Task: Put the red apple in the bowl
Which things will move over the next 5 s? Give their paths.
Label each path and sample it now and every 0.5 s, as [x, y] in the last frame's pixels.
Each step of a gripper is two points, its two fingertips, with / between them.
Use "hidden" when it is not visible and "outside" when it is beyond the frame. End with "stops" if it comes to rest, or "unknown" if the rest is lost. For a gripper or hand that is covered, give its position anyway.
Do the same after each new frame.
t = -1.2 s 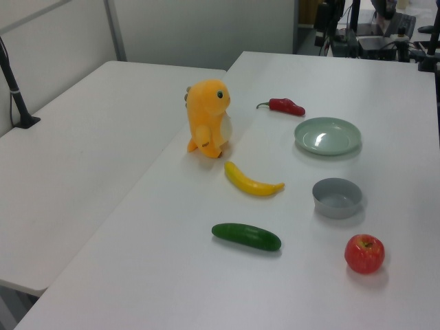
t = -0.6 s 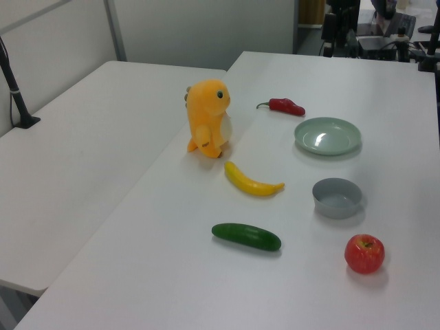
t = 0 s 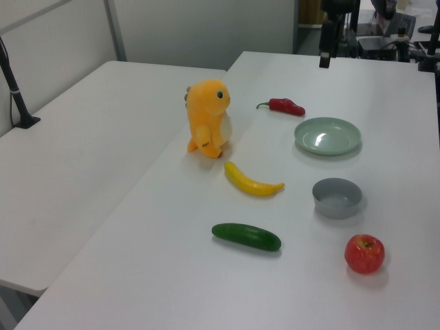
red apple: [364, 254] [364, 254] [364, 254] [364, 254] [364, 254] [357, 245] [349, 236] [332, 190] [334, 179] [342, 185] [343, 192]
robot gripper: [324, 67]/[332, 57] [356, 131]/[349, 113] [381, 191]/[363, 166] [389, 234]/[365, 207] [385, 258]/[360, 228] [376, 252]/[354, 224] [367, 243]/[348, 217] [349, 198]/[336, 176] [348, 186]/[337, 165] [354, 187]/[343, 166] [348, 179]/[339, 157]

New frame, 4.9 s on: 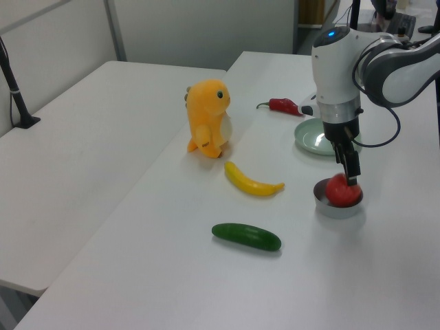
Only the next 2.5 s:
robot gripper: [352, 184]/[341, 162] [337, 165]/[334, 143] [313, 93]/[324, 79] [321, 69]/[333, 57] [324, 63]/[337, 52] [324, 64]/[336, 53]

